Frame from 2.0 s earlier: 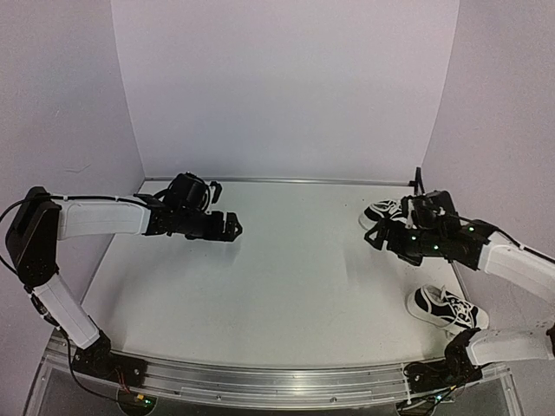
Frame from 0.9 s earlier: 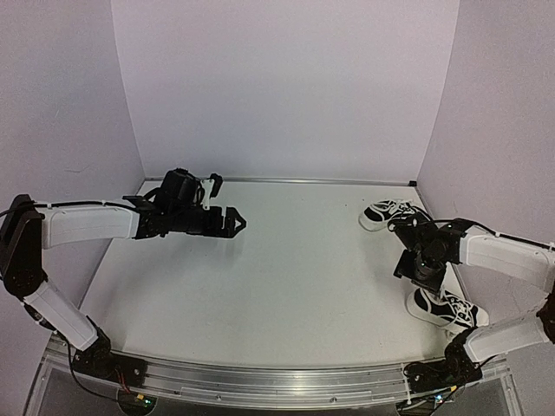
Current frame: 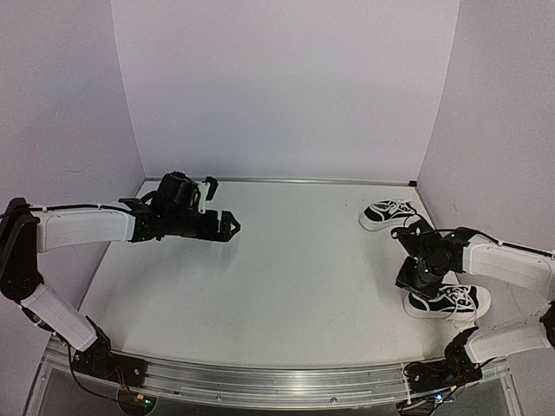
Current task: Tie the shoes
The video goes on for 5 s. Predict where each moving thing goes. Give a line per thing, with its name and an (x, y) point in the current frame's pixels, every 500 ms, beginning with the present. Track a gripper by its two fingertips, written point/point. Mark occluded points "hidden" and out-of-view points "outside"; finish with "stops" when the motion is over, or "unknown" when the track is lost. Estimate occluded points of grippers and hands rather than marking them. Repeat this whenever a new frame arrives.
black and white sneaker: (447, 302) (416, 279) (357, 241) (281, 253) (254, 271) (254, 270) (255, 267) (246, 217) (250, 157) (244, 147) (248, 153)
white shoelace: (459, 302) (428, 279) (370, 242) (290, 246) (258, 258) (260, 257) (263, 255) (253, 196) (259, 129) (254, 118) (260, 125)
left gripper: (239, 228)/(240, 225) (234, 226)/(235, 223) (227, 225)/(228, 222) (216, 223)/(218, 220) (229, 244)/(232, 239) (243, 265)/(247, 259) (246, 264)/(248, 260) (237, 215)/(237, 212) (238, 163)/(239, 160) (232, 157)/(233, 154) (236, 162)/(237, 159)
right gripper: (420, 300)/(419, 295) (393, 270)/(392, 265) (344, 227)/(344, 222) (269, 255)/(267, 251) (269, 251)/(267, 247) (291, 226)/(290, 223) (293, 235)/(292, 231) (301, 223)/(300, 219) (300, 203)/(303, 196) (283, 192)/(294, 176) (268, 183)/(277, 166)

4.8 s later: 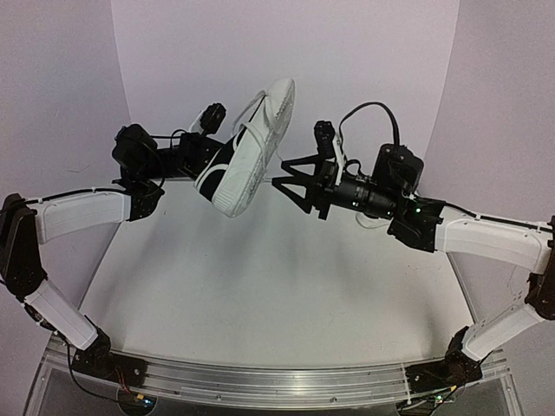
black and white sneaker: (247, 152) (251, 154) (252, 156) (254, 164) (254, 171) (251, 171) (251, 188) (253, 221) (254, 254) (261, 269) (269, 278)
white shoelace: (258, 124) (262, 126) (263, 128) (266, 145) (265, 149) (264, 150) (264, 169) (264, 203) (264, 238) (269, 254) (276, 266)
left gripper: (235, 161)/(236, 158) (239, 164)/(240, 161) (240, 166)/(241, 162) (243, 169)/(244, 166) (243, 173)/(244, 170) (241, 173)/(242, 169) (240, 189)/(242, 184) (240, 221)/(243, 213) (239, 252)/(244, 242) (241, 257)/(245, 249) (244, 255)/(246, 251)
right gripper: (271, 181)/(281, 164) (262, 186)/(269, 171) (264, 186)/(265, 183) (295, 186)/(296, 183) (293, 197)/(298, 189) (277, 211)/(287, 195) (268, 225)/(277, 210) (267, 244)/(273, 235) (267, 264)/(269, 260) (266, 257)/(266, 254) (265, 243)/(264, 240)

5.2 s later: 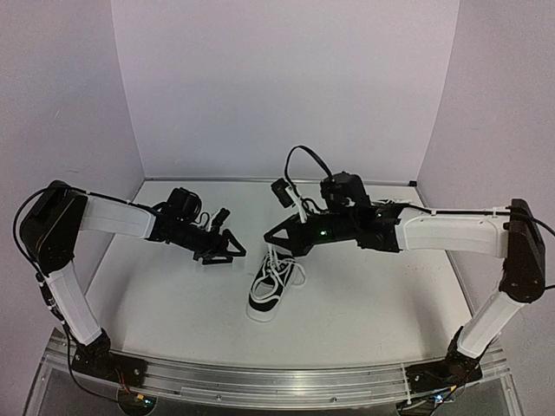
black and white sneaker: (271, 282) (271, 282) (271, 282) (271, 281) (276, 275) (295, 264) (313, 276) (318, 283) stops
white shoelace: (278, 270) (280, 270) (281, 270) (280, 267) (280, 257) (293, 247) (320, 257) (321, 263) (316, 261) (310, 259) (308, 247)
left gripper: (245, 255)/(246, 251) (244, 253)/(245, 250) (243, 253)/(245, 250) (243, 253)/(245, 250) (244, 250)/(245, 247) (254, 246)/(255, 243) (281, 260)/(283, 256) (283, 266)/(285, 263) (268, 248)/(270, 246) (268, 252)/(271, 250) (282, 191)/(283, 188)
right gripper: (265, 238)/(264, 236) (284, 241)/(283, 237) (301, 256)/(302, 252) (302, 267)/(303, 263) (304, 252)/(303, 249) (315, 242)/(314, 239) (323, 224)/(322, 222) (318, 227)/(317, 224) (328, 221)/(327, 218) (323, 223)/(321, 217) (333, 264)/(332, 261)

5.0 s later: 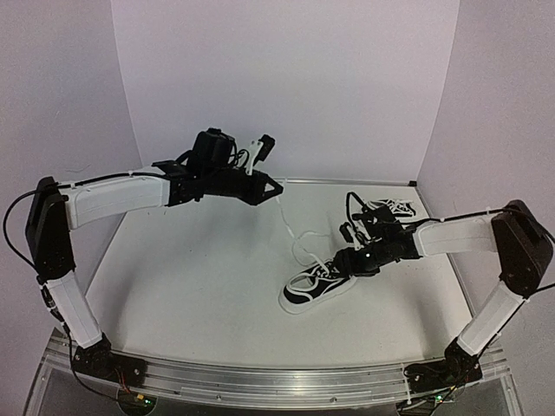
black and white sneaker: (318, 283) (312, 277) (311, 277) (310, 277) (310, 277) (310, 277) (303, 277) (287, 276) (278, 271) stops
white shoelace: (308, 248) (304, 241) (312, 249) (320, 259) (326, 274) (326, 274) (318, 271) (295, 268) (288, 264) stops
left gripper: (282, 192)/(283, 189) (279, 182)/(280, 179) (320, 218)/(321, 215) (341, 240)/(342, 237) (284, 207)/(286, 204) (286, 249)/(296, 244) (281, 251)/(284, 249) (231, 230)/(234, 228) (220, 215)/(222, 213) (231, 214)/(233, 212) (226, 229)/(229, 226)
right gripper: (334, 265)/(333, 262) (316, 251)/(316, 248) (326, 262)/(327, 258) (334, 271)/(335, 267) (328, 271)/(328, 268) (328, 273)/(328, 269) (317, 268)/(317, 264) (293, 260)/(293, 257) (300, 262)/(300, 259) (310, 262)/(310, 258) (298, 270)/(298, 266)

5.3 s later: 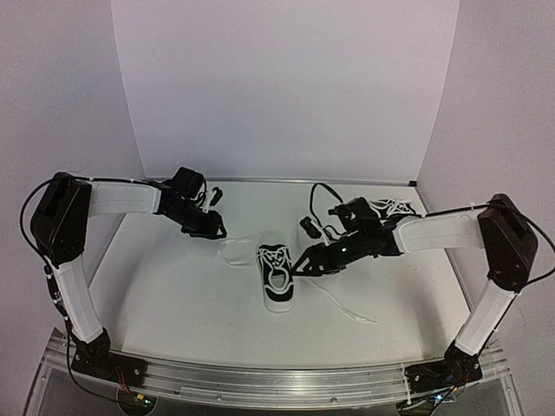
white shoelace: (283, 267) (283, 267) (283, 267) (283, 267) (282, 267) (279, 256) (261, 241) (255, 250) (255, 258) (252, 259) (250, 258)
left gripper: (224, 237)/(226, 235) (233, 230)/(239, 228) (230, 241)/(237, 241) (232, 241)/(236, 241) (233, 242)/(236, 241) (230, 220)/(232, 218) (219, 220)/(220, 216) (218, 231)/(218, 227) (229, 228)/(230, 224) (224, 219)/(226, 216) (218, 215)/(220, 213)
right gripper: (291, 275)/(291, 271) (320, 274)/(319, 269) (325, 293)/(324, 287) (327, 306)/(323, 300) (333, 307)/(330, 304) (331, 263)/(329, 260) (271, 209)/(270, 206) (230, 226)/(229, 222) (257, 223)/(256, 218) (270, 240)/(268, 236) (269, 258)/(265, 254)

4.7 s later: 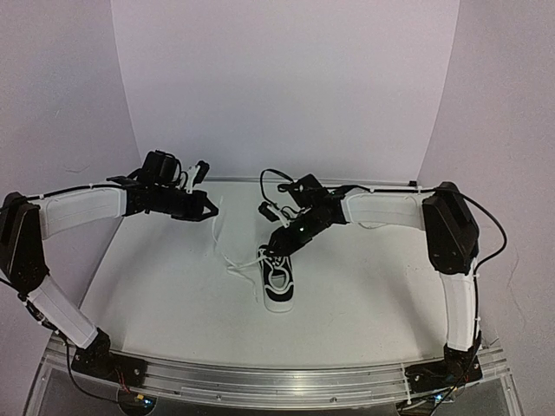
white shoelace: (250, 258) (252, 258) (259, 259) (262, 261) (264, 266) (265, 272) stops
left gripper: (217, 213)/(219, 211) (224, 218)/(225, 216) (242, 225)/(243, 223) (259, 237)/(262, 233) (262, 255)/(266, 249) (267, 267)/(271, 262) (272, 271)/(275, 267) (270, 262)/(273, 258) (274, 267)/(278, 261) stops
right gripper: (268, 256)/(265, 252) (270, 256)/(267, 252) (274, 252)/(271, 250) (275, 252)/(273, 249) (277, 251)/(274, 248) (277, 250)/(275, 247) stops

